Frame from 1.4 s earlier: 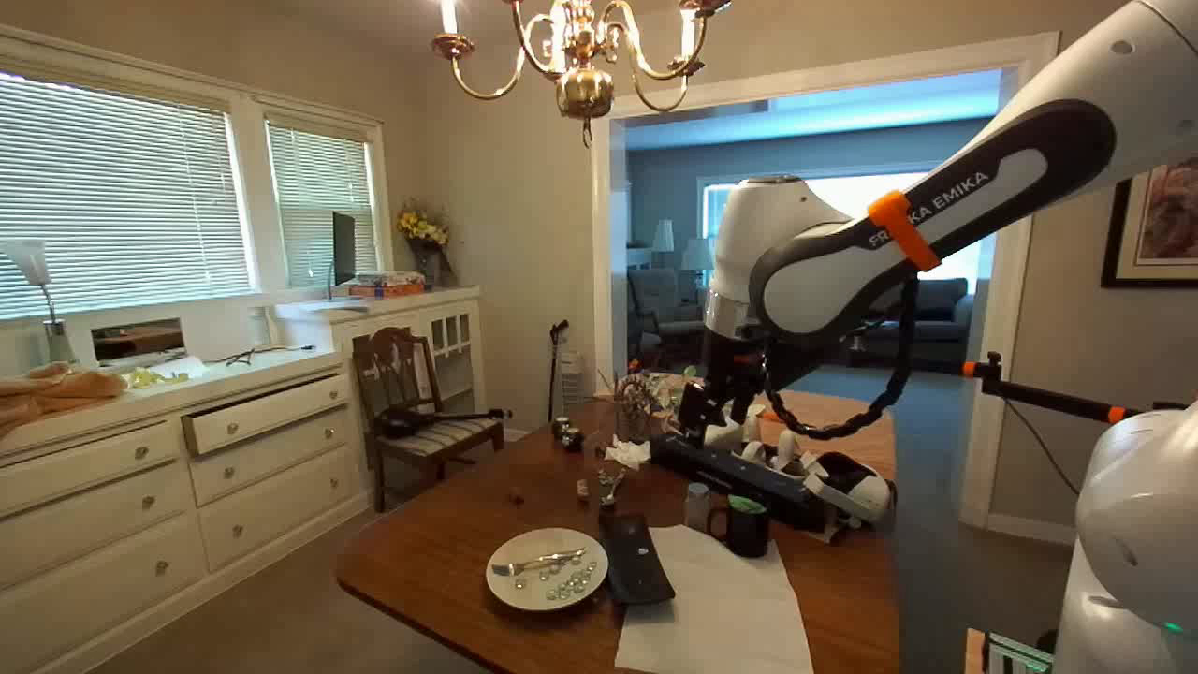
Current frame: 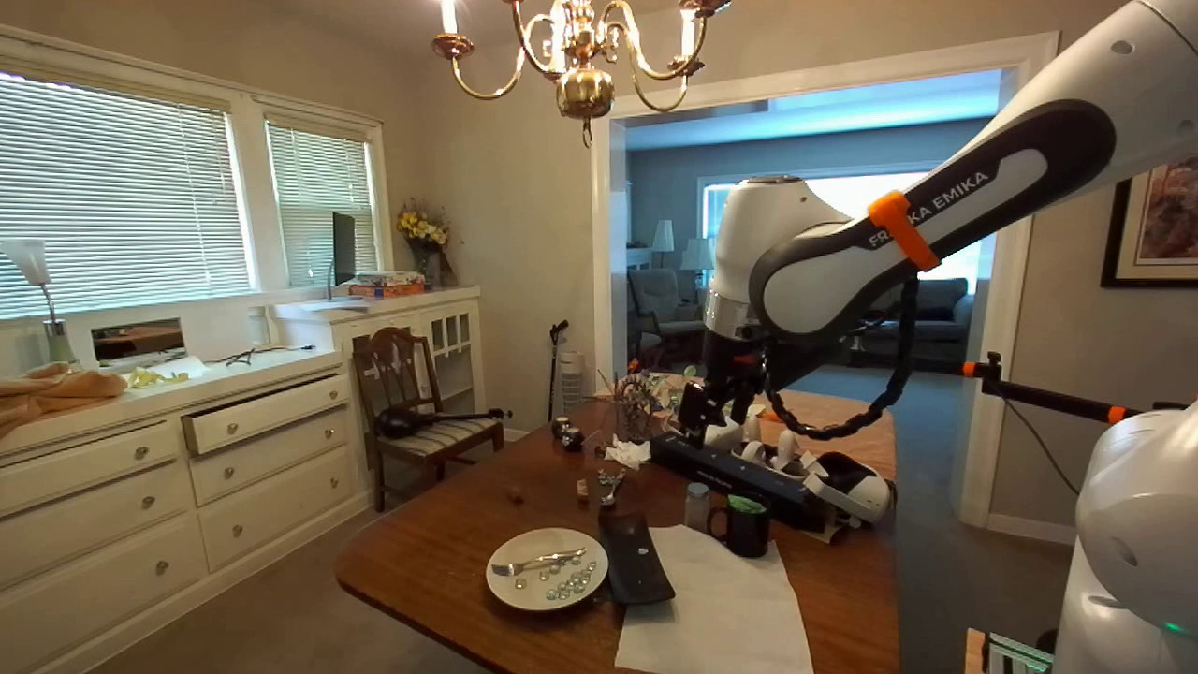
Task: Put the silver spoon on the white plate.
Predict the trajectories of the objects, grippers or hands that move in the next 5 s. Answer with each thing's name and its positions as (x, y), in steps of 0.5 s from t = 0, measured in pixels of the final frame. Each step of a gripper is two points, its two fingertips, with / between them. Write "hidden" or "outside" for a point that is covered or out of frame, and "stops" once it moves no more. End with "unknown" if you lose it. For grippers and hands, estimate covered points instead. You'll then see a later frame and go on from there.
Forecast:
gripper: (735, 421)/(697, 446) (735, 421)/(697, 446) (735, 421)/(697, 446) (735, 421)/(697, 446) (729, 417)/(686, 434) (723, 412)/(675, 419) (714, 404)/(670, 407) (708, 408)/(667, 410) (707, 416)/(666, 417) (668, 468)/(626, 469) (648, 486)/(607, 491)

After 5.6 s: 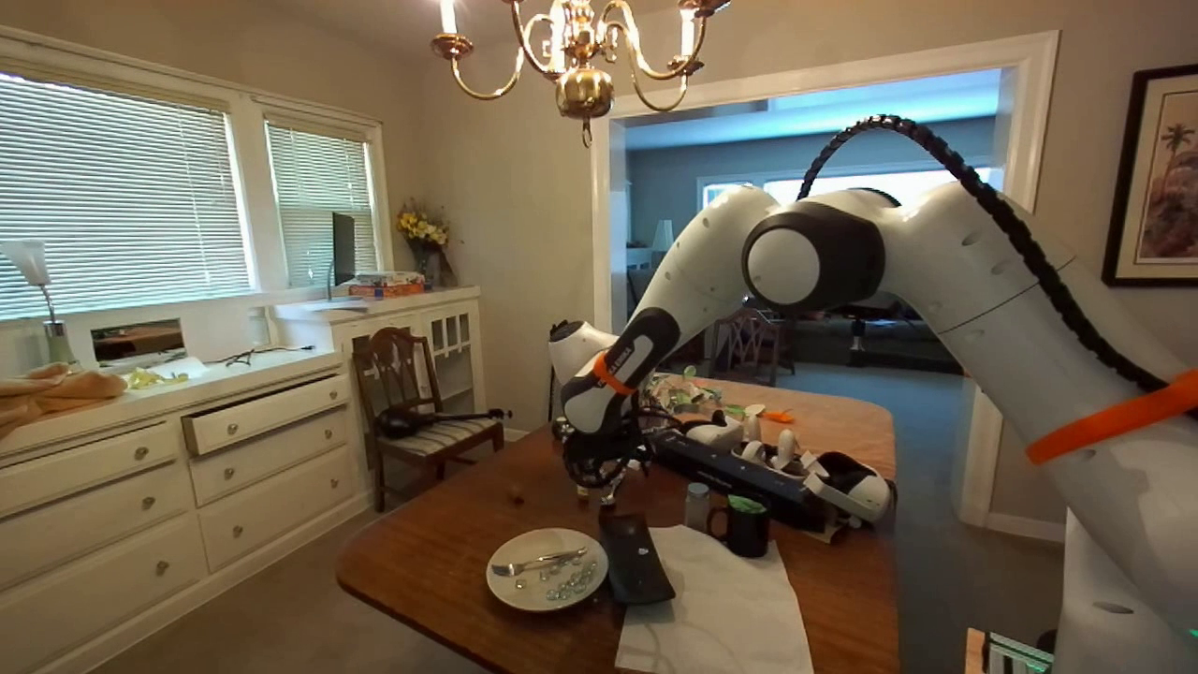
gripper: (646, 473)/(605, 484) (643, 462)/(603, 470) (667, 457)/(633, 461) (655, 464)/(621, 466) (648, 471)/(614, 469) (643, 476)/(610, 472) (641, 483)/(609, 478) (625, 485)/(604, 482) (623, 488)/(606, 486) (619, 483)/(615, 483) (614, 456)/(609, 455)

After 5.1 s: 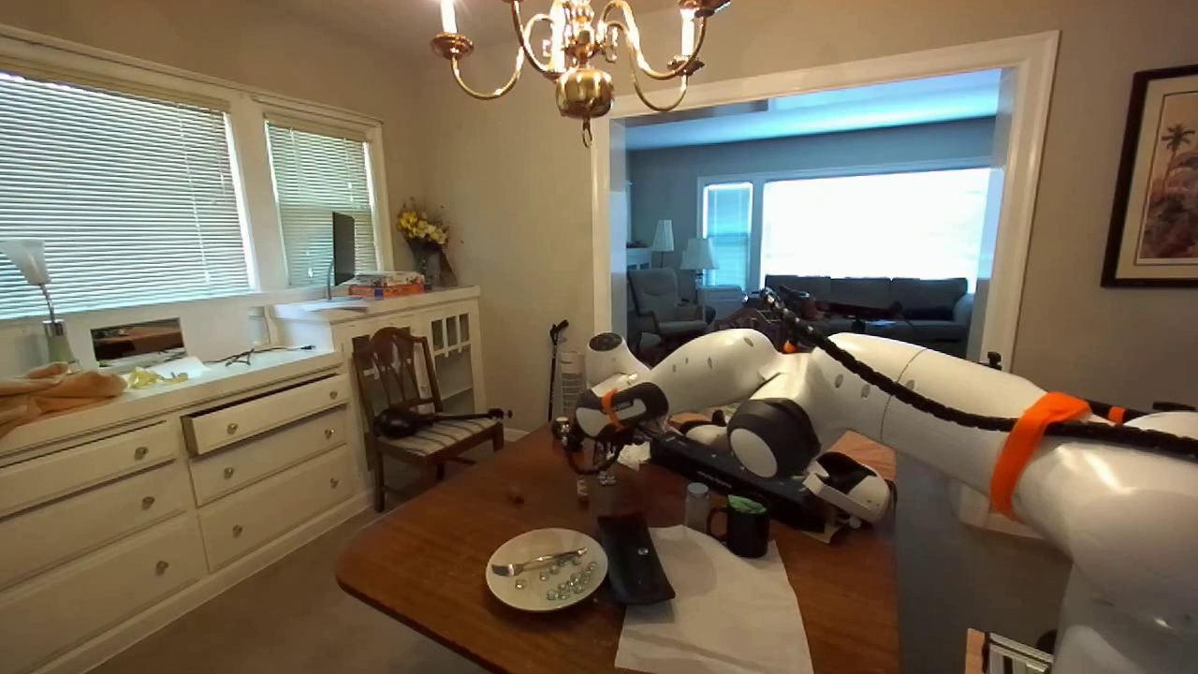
silver spoon: (605, 462) (596, 430) (599, 414) (566, 412) (568, 420) (573, 430) (581, 457) (589, 483) hidden hidden hidden
gripper: (613, 449)/(608, 448) (601, 440)/(596, 439) (603, 430)/(597, 430) (552, 414)/(546, 413) (554, 409)/(548, 409) (564, 441)/(558, 442) (586, 470)/(580, 471) (581, 471)/(575, 472) (568, 483)/(562, 484) (567, 510)/(561, 511) (557, 518)/(551, 519)

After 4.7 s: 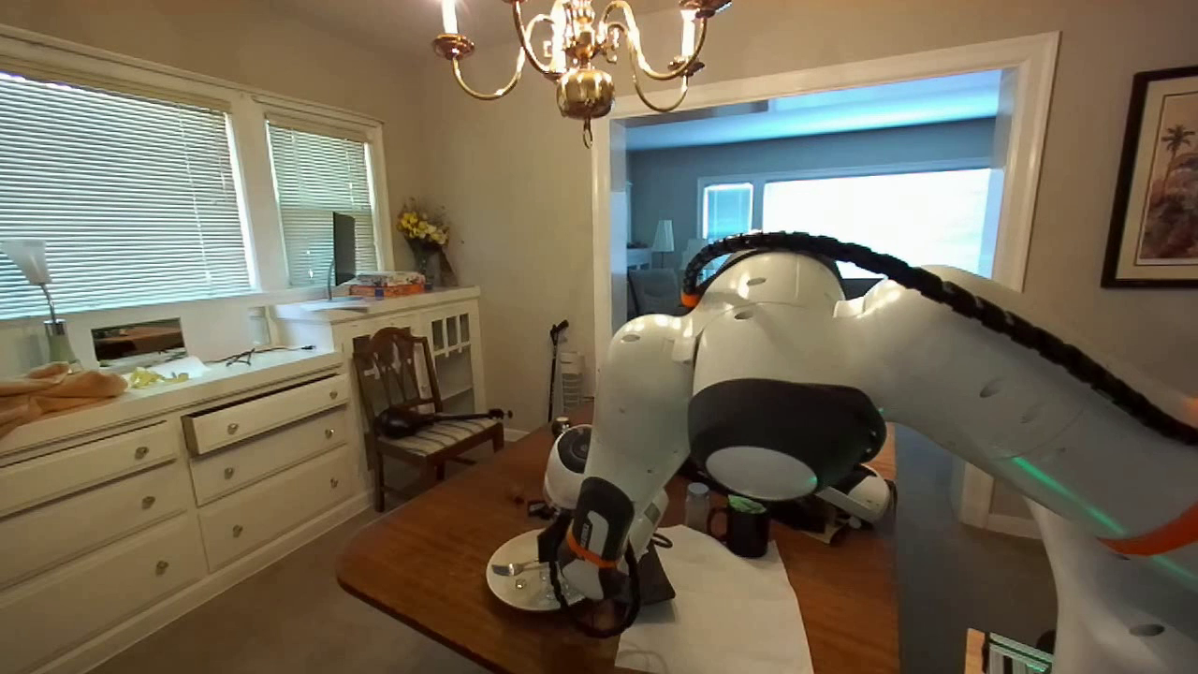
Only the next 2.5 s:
gripper: (562, 519)/(556, 520) (554, 521)/(548, 521) (551, 533)/(545, 534) (555, 541)/(548, 540) (565, 539)/(539, 536) (550, 487)/(506, 482)

